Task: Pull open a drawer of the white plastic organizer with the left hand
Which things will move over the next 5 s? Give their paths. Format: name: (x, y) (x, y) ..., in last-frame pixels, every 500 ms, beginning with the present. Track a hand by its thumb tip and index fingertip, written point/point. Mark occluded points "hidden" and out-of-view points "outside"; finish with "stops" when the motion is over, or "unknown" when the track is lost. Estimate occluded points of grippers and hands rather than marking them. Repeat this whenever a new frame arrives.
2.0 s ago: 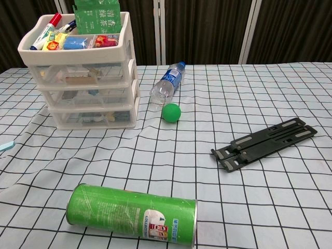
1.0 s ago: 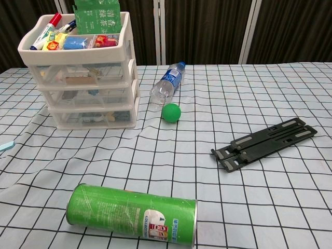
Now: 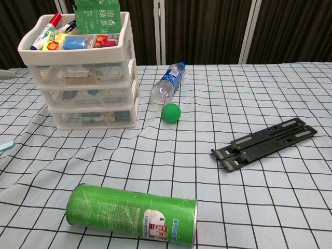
clear plastic drawer: (89, 94) (89, 94) (89, 94) (90, 94) (92, 93) (93, 93) (94, 95) (94, 98) stops
left robot hand: (0, 101)/(17, 76) (38, 115)/(61, 98) (70, 116)/(89, 101) (86, 118)/(103, 106) (92, 117)/(106, 105) (96, 117)/(110, 104) (99, 119)/(114, 106) (93, 125)/(112, 114) (76, 133)/(101, 129) (49, 118)/(77, 98) (23, 96)/(51, 76)

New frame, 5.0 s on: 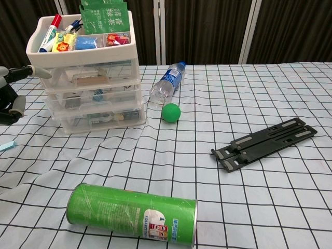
clear plastic drawer: (93, 100) (93, 100) (93, 100) (93, 108) (92, 117) (92, 122) (91, 125) stops
blue binder clip: (98, 95) (98, 95) (98, 95) (97, 102) (96, 110) (96, 116) stops
left robot hand: (23, 96)/(51, 76) (34, 99)/(58, 91) (39, 105)/(61, 100) (40, 108)/(60, 114) (35, 119)/(55, 127) (31, 126)/(52, 133) (27, 125)/(50, 128) (24, 121)/(43, 105) (29, 103)/(46, 67) (49, 96)/(60, 75) (60, 105)/(68, 86)

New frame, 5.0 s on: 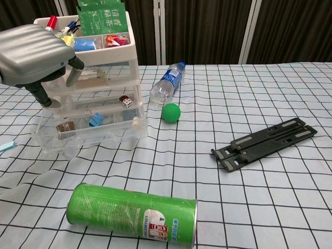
left robot hand: (60, 105)/(68, 86) (71, 103)/(79, 91) (79, 107)/(89, 96) (81, 109)/(91, 100) (82, 109)/(93, 102) (84, 110)/(95, 104) (85, 116)/(97, 109) (85, 117)/(97, 110) (87, 118)/(97, 111) (89, 117)/(92, 114) (87, 115)/(91, 114)

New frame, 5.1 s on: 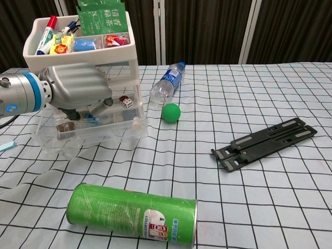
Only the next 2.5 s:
blue binder clip: (91, 118) (84, 102) hidden hidden (3, 121) (8, 150)
left robot hand: (87, 115)/(91, 114) (79, 98)/(84, 96) outside outside (0, 117)/(0, 113) (0, 119)/(1, 92)

